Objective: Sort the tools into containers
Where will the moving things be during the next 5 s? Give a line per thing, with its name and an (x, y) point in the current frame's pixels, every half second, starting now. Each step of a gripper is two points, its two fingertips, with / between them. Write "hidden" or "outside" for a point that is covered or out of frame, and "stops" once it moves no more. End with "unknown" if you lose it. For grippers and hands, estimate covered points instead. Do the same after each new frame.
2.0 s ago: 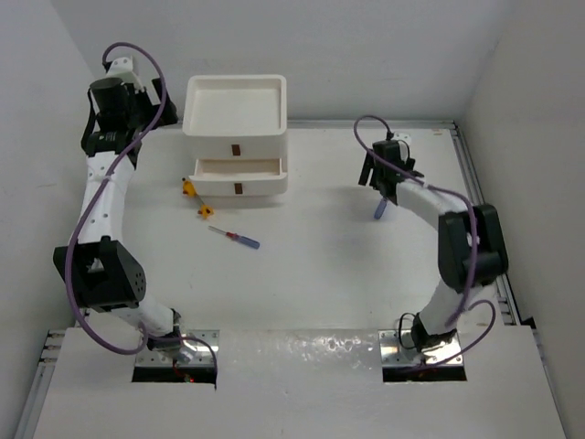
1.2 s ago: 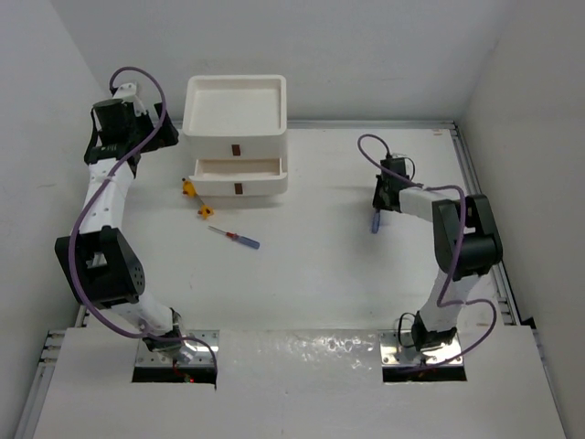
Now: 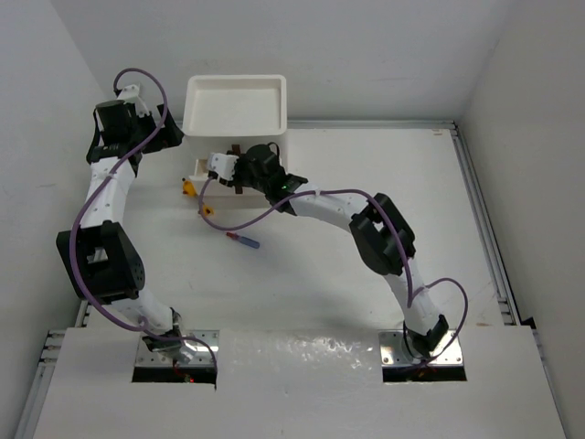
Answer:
blue and red screwdriver: (236, 238) (236, 238) hidden (236, 238) (243, 248) hidden hidden hidden hidden hidden hidden
robot's left gripper: (153, 139)/(182, 133) (153, 139)/(183, 133) (154, 139)/(183, 133) (154, 139)/(183, 133) (155, 138)/(184, 132) (155, 137)/(184, 132) (155, 135)/(183, 129) (168, 125)/(195, 119) (181, 117)/(196, 114) (187, 115)/(192, 114) (189, 115)/(194, 114)
robot's right gripper: (230, 170)/(233, 159) (229, 178)/(241, 154) (238, 250)/(249, 225) (246, 247)/(247, 244) (262, 261)/(263, 258) (221, 163)/(222, 159) (249, 166)/(249, 163) (254, 173)/(260, 152) (252, 178)/(266, 172) (231, 194)/(248, 188) (240, 173)/(243, 172)

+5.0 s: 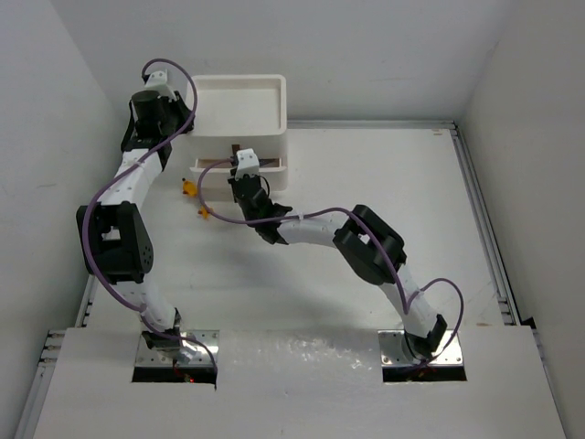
robot's right gripper: (239, 175)/(243, 174) (246, 166)/(250, 166) (233, 180)/(252, 177) (234, 174)/(249, 172) (241, 190)/(257, 188) (234, 182)/(251, 180) (239, 186)/(253, 185) (239, 186)/(253, 183) (246, 181)/(250, 180) (255, 180)/(256, 179) (241, 174)/(253, 172)

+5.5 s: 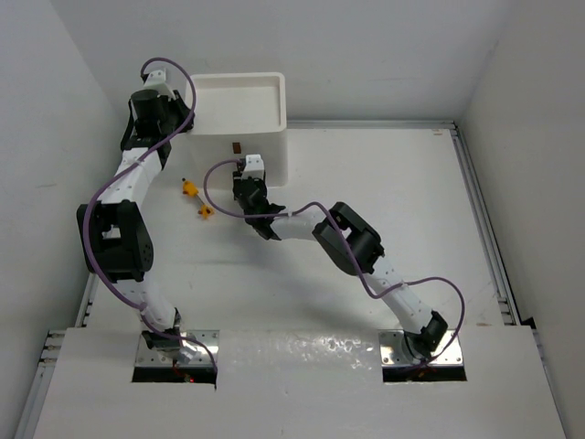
white bottom drawer: (243, 180) (243, 180) (243, 180) (243, 180) (243, 180) (245, 183) (247, 190) stops
robot's left gripper: (190, 114)/(195, 113) (190, 114)/(195, 113) (190, 114)/(195, 113) (190, 113)/(195, 113) (190, 113)/(195, 112) (191, 113)/(196, 113) (192, 114)/(196, 113) (190, 115)/(201, 114) (170, 116)/(197, 121) (185, 174)/(201, 194) (169, 192)/(192, 193)
robot's right gripper: (241, 179)/(254, 178) (240, 184)/(250, 183) (239, 184)/(251, 182) (245, 180)/(246, 180) (248, 179)/(248, 179) (248, 187)/(249, 187) (252, 208)/(253, 208) (251, 222)/(257, 219) (257, 224)/(276, 211) (284, 242)/(301, 228) (289, 245)/(307, 233)

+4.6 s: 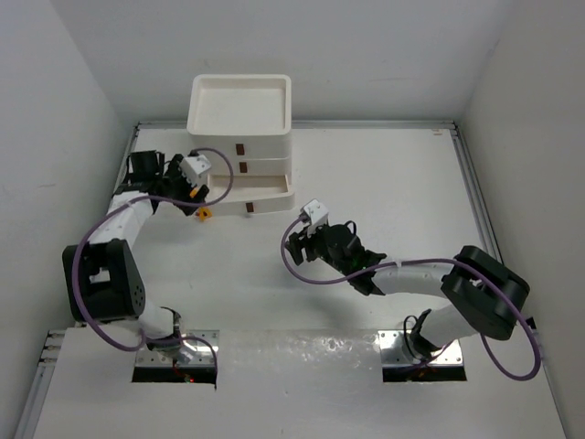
yellow double-ended tool: (197, 200) (197, 200) (194, 200) (181, 206) (168, 196) (189, 192) (228, 182) (246, 180) (248, 181) stops
robot's left gripper: (189, 181)/(204, 200) (171, 191)/(197, 189) (173, 204)/(197, 198) (177, 207)/(184, 206) (164, 194)/(172, 193) (183, 181)/(190, 187) (236, 175)/(239, 183) (249, 190)/(248, 199) (253, 182)/(251, 190) (253, 177)/(252, 184) (251, 175)/(249, 191)
robot's right gripper: (285, 243)/(302, 229) (290, 244)/(307, 233) (290, 245)/(307, 234) (291, 246)/(309, 235) (293, 247)/(310, 236) (295, 246)/(312, 234) (295, 247)/(312, 235) (298, 250)/(315, 239) (298, 253)/(315, 241) (297, 257)/(313, 245) (295, 258)/(312, 246)

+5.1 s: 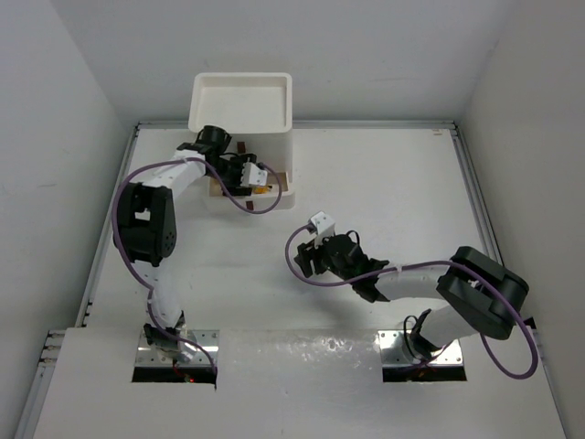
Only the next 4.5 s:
yellow double-ended tool: (250, 185) (248, 182) (248, 180) (249, 180) (249, 179) (249, 172) hidden hidden hidden hidden
white bottom drawer: (249, 192) (248, 194) (248, 194) (248, 194) (247, 193) (246, 185) (246, 178) stops
robot's left gripper: (251, 175)/(248, 193) (252, 178)/(249, 196) (246, 133)/(253, 147) (176, 86)/(204, 89) (194, 98)/(198, 99) (198, 98)/(202, 98) (198, 97)/(203, 97) (188, 97)/(216, 98) (112, 91)/(153, 88) (125, 220)/(158, 214)
robot's right gripper: (295, 258)/(311, 246) (292, 256)/(307, 245) (282, 251)/(292, 244) (259, 227)/(271, 222) (241, 220)/(250, 217) (247, 197)/(252, 196) (247, 181)/(250, 181) (287, 211)/(306, 204) (383, 234)/(416, 239) (402, 241)/(436, 251)

